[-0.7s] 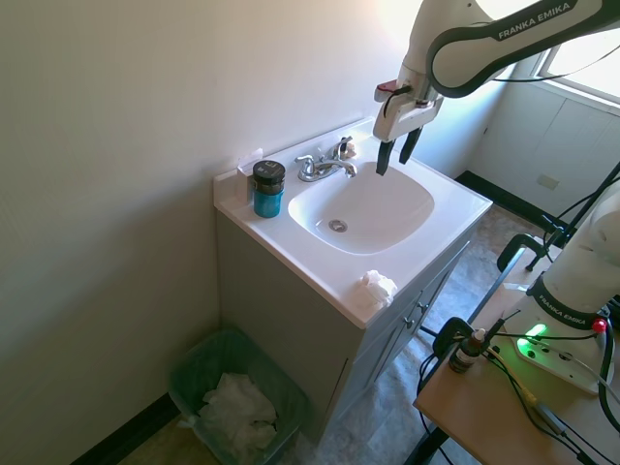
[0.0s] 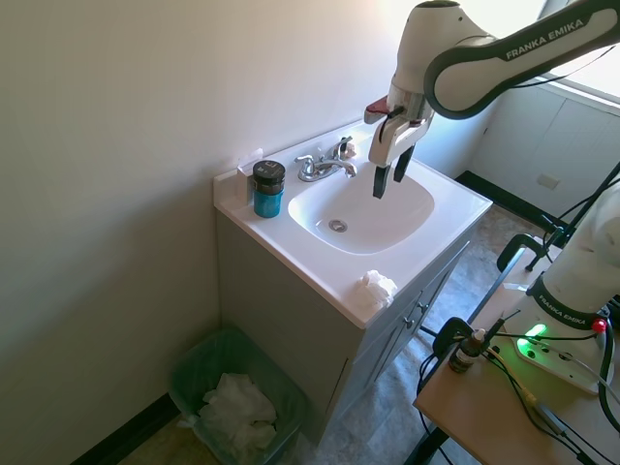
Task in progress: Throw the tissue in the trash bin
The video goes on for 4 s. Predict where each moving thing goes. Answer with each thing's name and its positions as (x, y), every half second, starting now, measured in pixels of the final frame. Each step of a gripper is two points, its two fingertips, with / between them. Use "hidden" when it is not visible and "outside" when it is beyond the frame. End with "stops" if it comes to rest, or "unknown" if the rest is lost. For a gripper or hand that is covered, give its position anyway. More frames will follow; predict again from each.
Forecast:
crumpled white tissue: (379, 288) (379, 288) (379, 288) (379, 288) (380, 283) (345, 279) (297, 275) (270, 283) (256, 297)
gripper: (396, 183)/(378, 199) (393, 226)/(377, 250) (385, 258)/(369, 284) (380, 266)/(363, 290) (376, 268)/(365, 282) (371, 270)/(367, 275) (309, 245)/(308, 245) (246, 282)/(244, 283) (247, 288)/(246, 289)

